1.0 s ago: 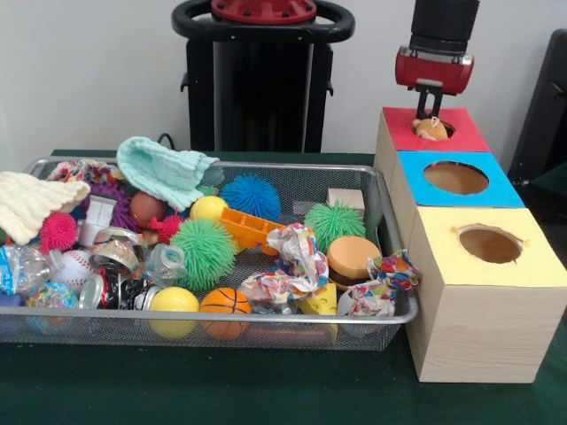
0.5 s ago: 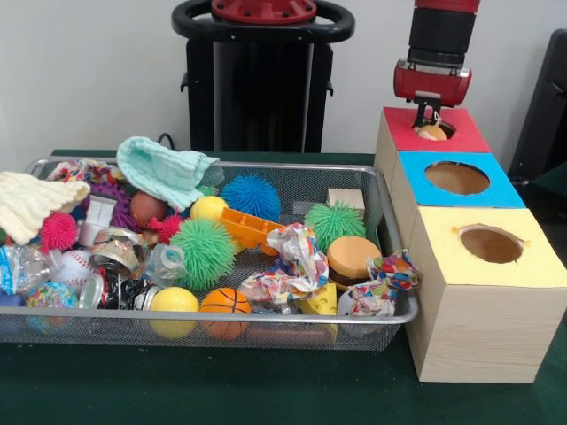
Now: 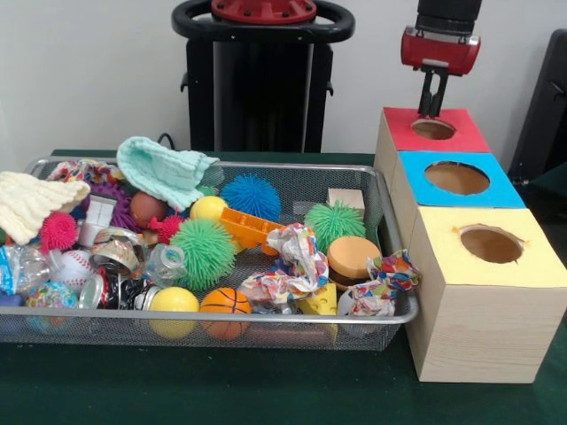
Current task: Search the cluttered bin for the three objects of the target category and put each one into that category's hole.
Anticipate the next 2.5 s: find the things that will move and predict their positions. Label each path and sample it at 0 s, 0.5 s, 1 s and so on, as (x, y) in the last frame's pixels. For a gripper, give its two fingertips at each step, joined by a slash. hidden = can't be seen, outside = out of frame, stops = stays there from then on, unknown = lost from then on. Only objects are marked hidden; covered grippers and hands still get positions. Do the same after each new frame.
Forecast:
gripper: (422, 114)/(422, 114) (420, 85)/(420, 85) (419, 81)/(419, 81) (397, 98)/(397, 98) (377, 117)/(377, 117) (377, 118)/(377, 118)

